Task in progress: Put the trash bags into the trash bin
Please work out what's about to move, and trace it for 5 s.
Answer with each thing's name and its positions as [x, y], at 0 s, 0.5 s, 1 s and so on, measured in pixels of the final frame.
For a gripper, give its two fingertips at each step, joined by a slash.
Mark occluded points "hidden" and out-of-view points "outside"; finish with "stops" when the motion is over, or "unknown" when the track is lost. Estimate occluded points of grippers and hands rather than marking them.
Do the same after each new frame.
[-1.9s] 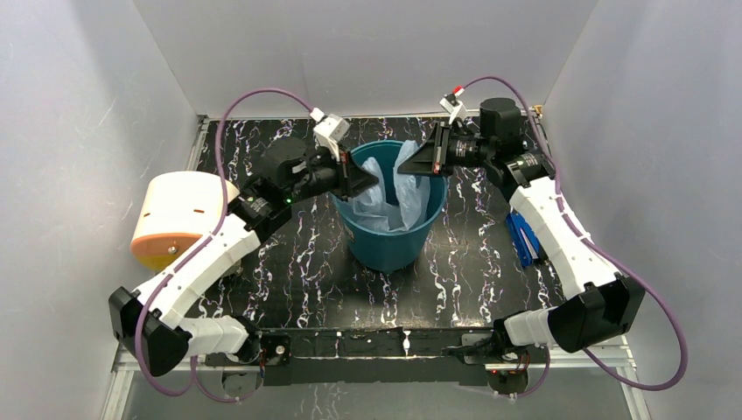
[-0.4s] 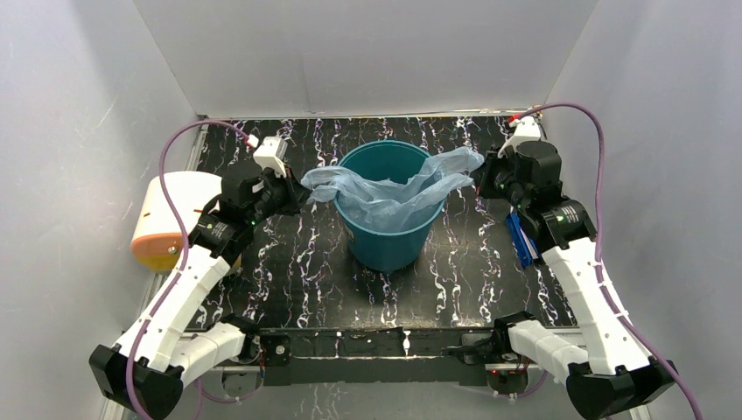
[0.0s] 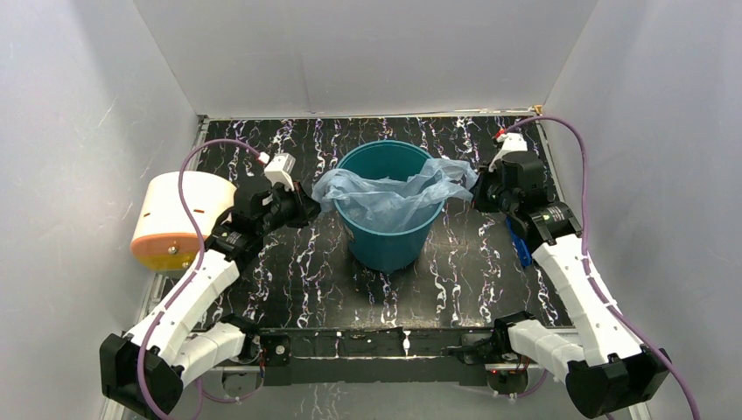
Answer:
robot's left gripper: [322, 206]/[324, 206] [290, 184]/[321, 186] [284, 157]/[319, 165] [316, 151]/[340, 163] [308, 159]/[309, 160] [305, 184]/[307, 185] [284, 150]/[313, 159] [325, 134]/[344, 156] [339, 162]/[346, 176] [321, 158]/[322, 159] [314, 165]/[316, 165]
robot's right gripper: [471, 192]/[471, 192] [473, 167]/[498, 167] [448, 129]/[474, 124] [430, 152]/[445, 148] [476, 151]/[476, 151] [468, 176]/[468, 176] [459, 153]/[468, 151] [451, 165]/[454, 164] [450, 165]/[453, 164] [468, 157]/[468, 157] [474, 158]/[474, 158]

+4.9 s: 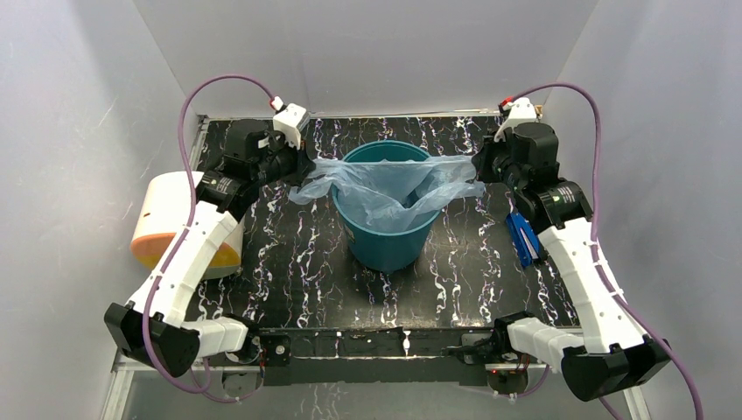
robot's left gripper: [313, 164]/[314, 165] [316, 151]/[318, 152] [317, 142]/[319, 142] [324, 162]/[326, 162] [316, 134]/[318, 134] [323, 173]/[324, 173] [306, 171]/[320, 171] [279, 170]/[308, 167] [255, 165]/[290, 162] [287, 174]/[315, 190] [301, 185]/[316, 198]
robot's right gripper: [475, 158]/[475, 158] [475, 158]/[475, 158] [472, 148]/[472, 148] [464, 165]/[464, 165] [475, 141]/[475, 141] [463, 170]/[464, 170] [476, 152]/[493, 156] [479, 141]/[500, 143] [456, 151]/[477, 148] [451, 169]/[473, 162] [458, 193]/[480, 176]

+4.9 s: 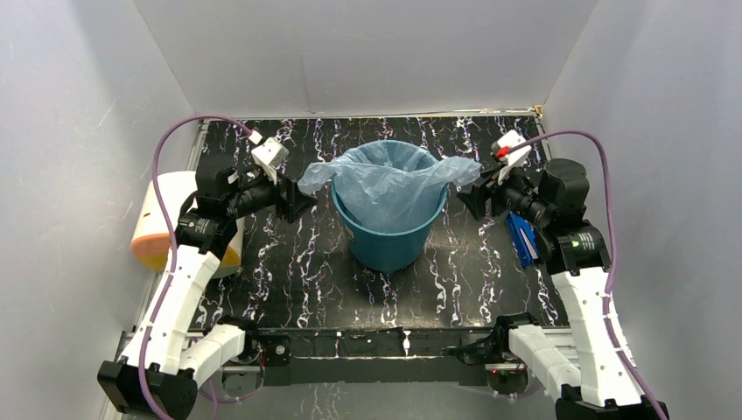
robot's left gripper: [299, 184]/[317, 198] [302, 189]/[313, 198] [305, 193]/[308, 196] [310, 205]/[311, 206] [315, 214]/[316, 214] [317, 217]/[319, 217] [303, 209]/[318, 214] [299, 208]/[316, 214] [303, 203]/[322, 214] [311, 202]/[324, 212] [318, 209]/[320, 210]
robot's right gripper: [458, 191]/[480, 174] [468, 178]/[488, 165] [461, 169]/[462, 169] [464, 193]/[464, 193] [451, 218]/[451, 218] [454, 214]/[461, 211] [468, 189]/[495, 178] [436, 184]/[450, 165] [373, 205]/[379, 177] [373, 194]/[376, 182] [372, 191]/[372, 191]

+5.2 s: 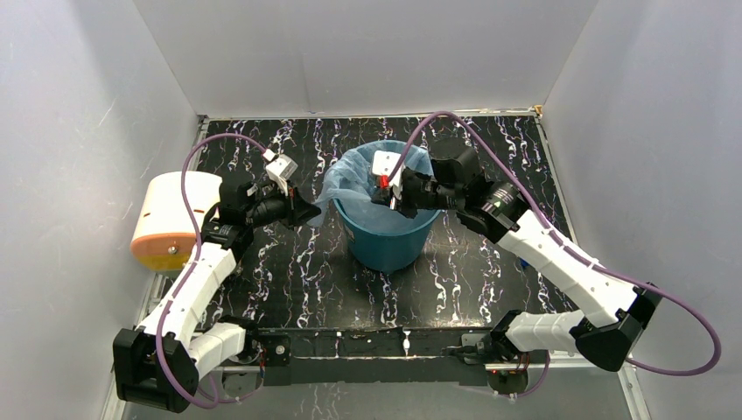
robot's right gripper: [371, 199]/[371, 199] [370, 218]/[370, 218] [369, 217]/[369, 217] [366, 226]/[366, 226] [365, 234]/[365, 233] [373, 241]/[373, 238] [398, 209]/[410, 184] [433, 162]/[467, 158] [458, 153]/[484, 158] [463, 172]/[463, 172] [458, 205]/[459, 206]

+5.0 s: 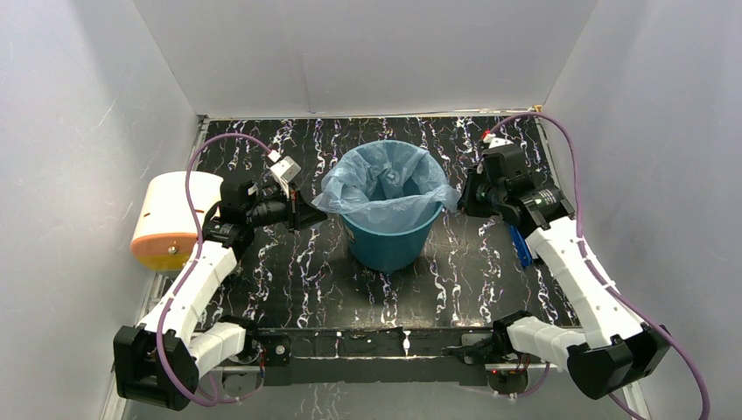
robot's right gripper: [459, 205]/[460, 205] [445, 163]/[453, 159] [405, 190]/[412, 182] [388, 215]/[394, 196] [391, 206]/[392, 202] [394, 220]/[394, 220] [394, 234]/[394, 234] [393, 241]/[393, 241] [394, 248]/[394, 243] [434, 165]/[468, 150] [444, 173]/[467, 177]

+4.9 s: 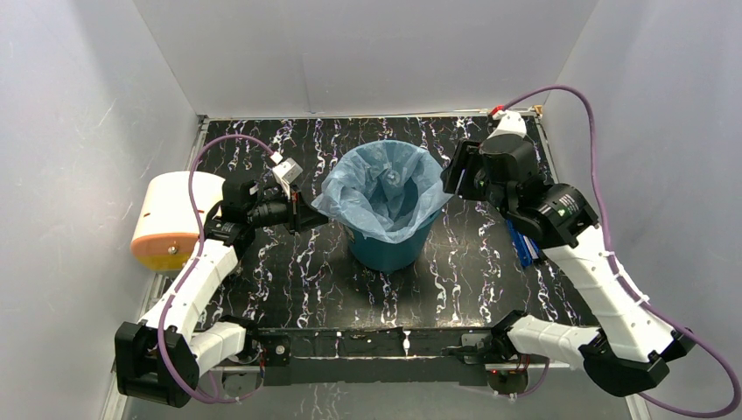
robot's left gripper: [327, 218]/[328, 219] [327, 218]/[328, 219] [327, 218]/[328, 219] [327, 218]/[328, 219] [327, 218]/[328, 219] [328, 218]/[328, 219] [329, 221]/[330, 222] [328, 222]/[329, 222] [328, 227]/[329, 227] [324, 228]/[333, 234] [291, 208]/[316, 212]
robot's right gripper: [443, 173]/[467, 177] [460, 208]/[460, 208] [449, 217]/[459, 219] [472, 187]/[491, 192] [475, 193]/[489, 201] [453, 202]/[466, 212] [449, 214]/[450, 215] [443, 233]/[443, 233] [444, 213]/[449, 220] [452, 207]/[464, 216] [441, 205]/[455, 214]

